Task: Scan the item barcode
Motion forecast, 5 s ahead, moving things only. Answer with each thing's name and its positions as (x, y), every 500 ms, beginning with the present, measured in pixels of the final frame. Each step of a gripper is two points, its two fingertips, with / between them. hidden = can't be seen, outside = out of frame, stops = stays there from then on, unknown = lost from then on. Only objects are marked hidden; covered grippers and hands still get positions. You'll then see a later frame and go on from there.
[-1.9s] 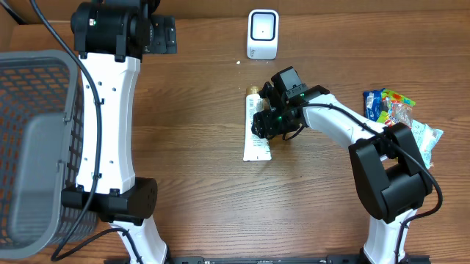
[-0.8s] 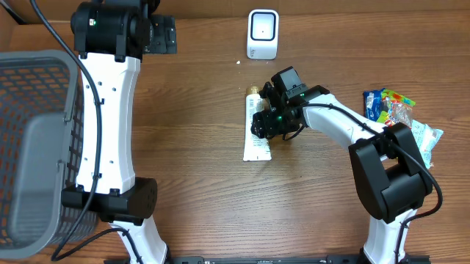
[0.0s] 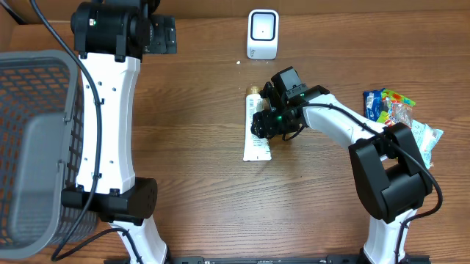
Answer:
white tube with gold cap: (256, 125) (256, 125) (255, 124) (254, 124) (251, 123) (253, 117) (255, 105) (262, 88) (275, 81) (275, 83) (286, 40)
robot's right gripper: (253, 132)/(273, 128) (253, 132)/(273, 129) (254, 132)/(273, 130) (252, 130)/(267, 129) (255, 127)/(257, 128) (254, 126)/(254, 126) (258, 108)/(258, 108) (270, 91)/(270, 91) (279, 85)/(279, 85) (278, 86)/(278, 86) (289, 45)/(290, 45)

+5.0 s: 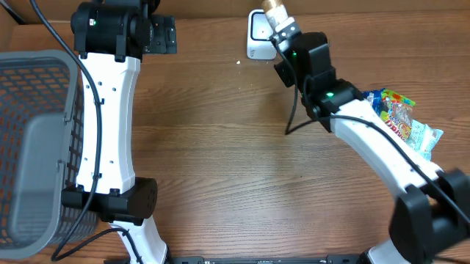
white tube with gold cap: (286, 40) (292, 32) hidden (304, 70) stops
robot's right gripper: (289, 45)/(290, 45) (288, 25)/(288, 25) (290, 20)/(290, 20) (295, 22)/(295, 22) (295, 21)/(295, 21) (298, 21)/(298, 21) (330, 13)/(330, 13) (335, 33)/(336, 33) (338, 41)/(339, 41) (337, 42)/(339, 42) (322, 41)/(337, 40)

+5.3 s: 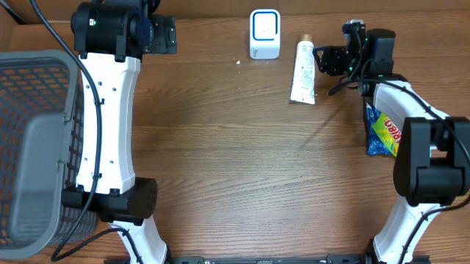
white tube with gold cap: (304, 70) (303, 70) (302, 70) (306, 74) (316, 80) (314, 54) (312, 28) (291, 20) (274, 29) (267, 37) (277, 25)
robot's right gripper: (314, 51)/(332, 51) (310, 62)/(326, 62) (298, 66)/(314, 68) (299, 69)/(300, 70) (313, 77)/(315, 77) (298, 46)/(300, 45) (304, 16)/(306, 15) (287, 22)/(289, 21) (277, 29)/(278, 28) (272, 39)/(273, 37) (283, 25)/(284, 24)

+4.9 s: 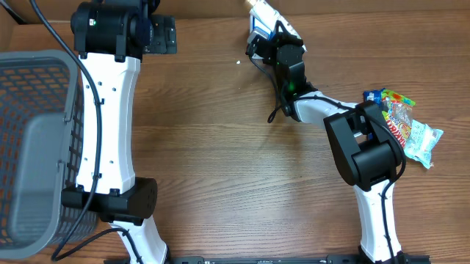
white tube with gold cap: (275, 25) (283, 24) (258, 33) (233, 72) (282, 94) (357, 124) stops
robot's right gripper: (279, 26)/(280, 24) (288, 26)/(289, 25) (268, 31)/(269, 29) (215, 88)/(216, 86) (308, 94)/(310, 94) (356, 121)/(358, 121) (335, 106)/(372, 105) (358, 81)/(407, 78) (439, 72)/outside (396, 114)/(442, 123) (355, 147)/(392, 148)

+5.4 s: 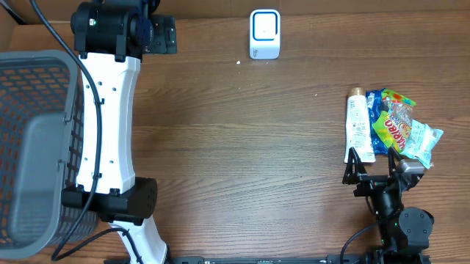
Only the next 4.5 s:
robot's left gripper: (116, 33)/(163, 31) (116, 33)/(163, 31) (111, 31)/(158, 29) (106, 31)/(154, 24) (112, 116)/(155, 109) (126, 156)/(165, 151) (133, 153)/(174, 156) stops

